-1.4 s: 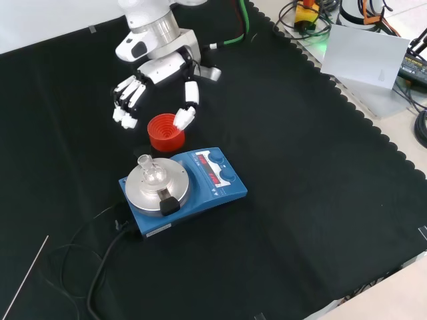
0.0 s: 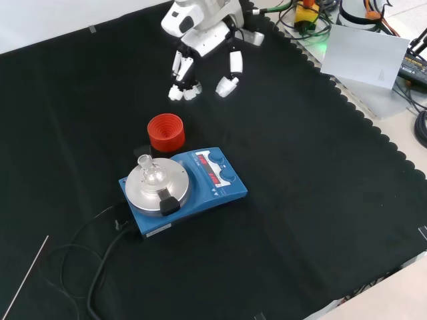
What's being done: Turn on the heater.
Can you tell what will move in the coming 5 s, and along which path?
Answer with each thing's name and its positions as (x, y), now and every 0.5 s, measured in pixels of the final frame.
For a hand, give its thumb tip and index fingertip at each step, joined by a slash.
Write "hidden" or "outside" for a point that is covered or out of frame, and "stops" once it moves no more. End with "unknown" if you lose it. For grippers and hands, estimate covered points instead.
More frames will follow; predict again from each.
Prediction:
white robot hand: (222, 94)/(174, 97) (232, 97)/(187, 105) (242, 100)/(201, 113) (251, 103)/(213, 121) (252, 107)/(220, 131) (252, 110)/(226, 141) (248, 116)/(223, 148) (245, 122)/(221, 155) (246, 126)/(224, 160) (251, 129)/(230, 163) (254, 132)/(234, 166)

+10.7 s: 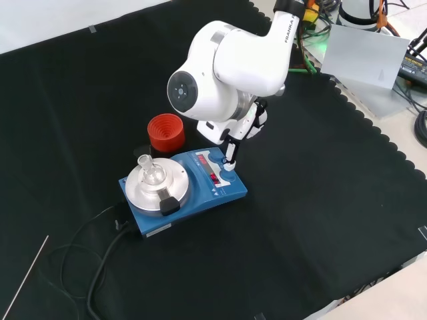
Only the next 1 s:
white robot hand: (248, 137)/(228, 169) (247, 136)/(228, 168) (244, 127)/(224, 159)

